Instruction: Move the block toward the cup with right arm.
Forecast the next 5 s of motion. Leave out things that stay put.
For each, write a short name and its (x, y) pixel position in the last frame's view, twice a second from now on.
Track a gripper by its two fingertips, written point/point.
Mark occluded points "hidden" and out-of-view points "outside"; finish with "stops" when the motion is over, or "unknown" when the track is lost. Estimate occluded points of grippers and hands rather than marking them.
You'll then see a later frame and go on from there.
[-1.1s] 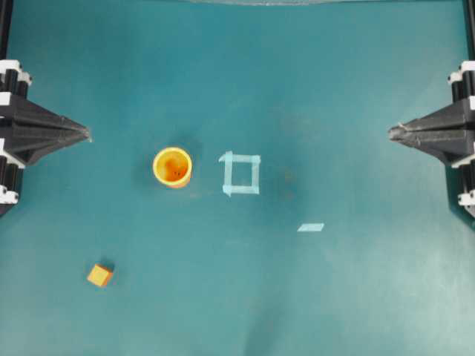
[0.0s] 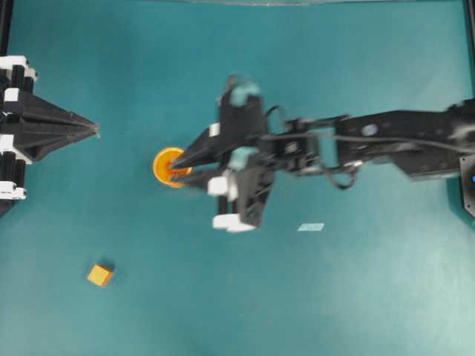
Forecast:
robot's right gripper: (175, 194)/(176, 157) (147, 256)/(149, 203) (152, 288)/(156, 238) (115, 296)/(125, 248) (98, 285)/(116, 241) (91, 299)/(109, 254) (97, 301)/(112, 256) (88, 303)/(103, 259) (90, 297)/(100, 262) (76, 293)/(86, 256) (59, 287)/(70, 246)

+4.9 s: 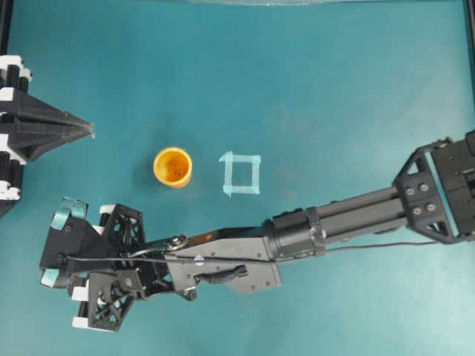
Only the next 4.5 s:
small orange block: hidden hidden hidden hidden (163, 167) (158, 147) (163, 147) stops
robot's right gripper: (62, 288)/(73, 248) (56, 272)/(68, 228) (84, 239)/(97, 197) (124, 211)/(136, 172) (145, 186)/(157, 148) (149, 164)/(162, 128) (159, 167)/(173, 132) stops

